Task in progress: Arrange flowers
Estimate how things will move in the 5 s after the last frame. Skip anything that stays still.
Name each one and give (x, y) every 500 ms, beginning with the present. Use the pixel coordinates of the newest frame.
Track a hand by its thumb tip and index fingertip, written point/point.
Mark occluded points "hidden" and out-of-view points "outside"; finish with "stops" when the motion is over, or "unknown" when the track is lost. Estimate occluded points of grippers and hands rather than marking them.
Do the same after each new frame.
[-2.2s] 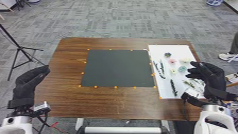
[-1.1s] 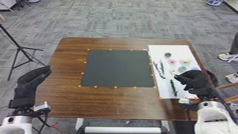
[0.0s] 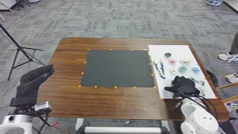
single dark green sprig: (173, 87) (176, 90) (173, 86) (160, 78) (135, 70) (116, 68) (106, 73) (98, 78) (99, 78) (95, 79) (94, 80)
left robot hand: (54, 70)/(53, 65) (54, 69)/(53, 65) (54, 69)/(53, 65) (52, 71)/(51, 66) (49, 74)/(49, 69) (45, 69)/(45, 64) (53, 66)/(53, 61) (59, 64)/(59, 60) stops
right robot hand: (165, 88)/(173, 82) (173, 89)/(176, 83) (170, 85)/(173, 79) (157, 76)/(160, 72) (132, 69)/(134, 65) (113, 67)/(116, 63) (104, 71)/(106, 68) (96, 77)/(98, 74) (98, 76)/(99, 74) (99, 79)/(97, 74) (93, 75)/(91, 69)

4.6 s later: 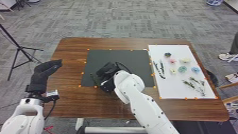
left robot hand: (61, 64)/(62, 60) (59, 64)/(60, 60) (49, 64)/(48, 60) (51, 63)/(51, 59) (53, 63)/(52, 58) stops
right robot hand: (99, 79)/(96, 73) (91, 74)/(90, 68) (78, 86)/(78, 82) (81, 83)/(82, 78) (85, 80)/(87, 74) (86, 78)/(87, 72) (82, 81)/(83, 75) (82, 86)/(83, 80) (83, 86)/(85, 80) (85, 86)/(87, 80) (81, 66)/(86, 61)

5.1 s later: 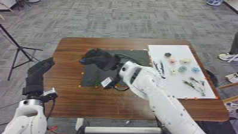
branched light green sprig: (195, 86) (195, 86) (195, 86) (195, 86) (195, 86) (195, 86) (194, 87) (193, 82) (177, 71) (147, 65) (123, 65)
left robot hand: (54, 63)/(53, 58) (50, 63)/(49, 58) (50, 65)/(49, 60) (51, 66)/(50, 61) (51, 67)/(50, 62) (52, 67)/(51, 63) (53, 68)/(51, 63) (53, 68)/(52, 63) (52, 67)/(50, 62) (52, 66)/(51, 62) (53, 66)/(52, 61)
right robot hand: (80, 61)/(86, 56) (139, 37)/(140, 29) (186, 53)/(191, 48) (202, 67)/(210, 62) (198, 79)/(207, 75) (195, 85)/(203, 81) (194, 86)/(200, 83) (194, 81)/(199, 77) (177, 71)/(182, 67) (147, 66)/(151, 62) (122, 66)/(126, 62)

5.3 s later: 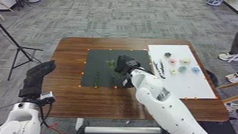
branched light green sprig: (116, 69) (112, 66) (112, 65) (110, 73) (111, 74) (112, 73) (111, 75) stops
left robot hand: (55, 65)/(54, 60) (56, 65)/(55, 60) (57, 65)/(57, 60) (59, 65)/(58, 60) (60, 65)/(59, 60) stops
right robot hand: (115, 70)/(118, 66) (112, 68)/(114, 64) (112, 69)/(114, 63) (112, 75)/(111, 69) (112, 75)/(111, 68) (112, 73)/(113, 65) (111, 72)/(115, 65) (106, 73)/(108, 67) (100, 74)/(98, 69) (99, 77)/(94, 70) (100, 78)/(97, 71)

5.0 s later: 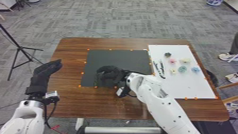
right robot hand: (100, 78)/(97, 71) (101, 76)/(98, 69) (108, 77)/(106, 70) (116, 77)/(113, 72) (121, 77)/(119, 73) (117, 79)/(115, 75) (113, 81)/(112, 77) (134, 68)/(139, 63) (156, 55)/(166, 49) (153, 65)/(163, 59) (151, 68)/(159, 61)

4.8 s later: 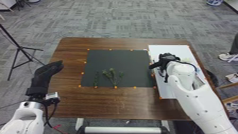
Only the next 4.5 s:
forked dark green sprig: (160, 69) (160, 69) (160, 69) (158, 66) (152, 60) (140, 72) (143, 74) (143, 78) (140, 78) (135, 74)
right robot hand: (149, 67)/(159, 60) (152, 69)/(158, 61) (156, 69)/(157, 63) (154, 65)/(157, 60) (148, 60)/(151, 54) (135, 72)/(138, 67) (135, 73)/(140, 68) (137, 78)/(143, 73) (134, 79)/(140, 74) (127, 78)/(132, 72)

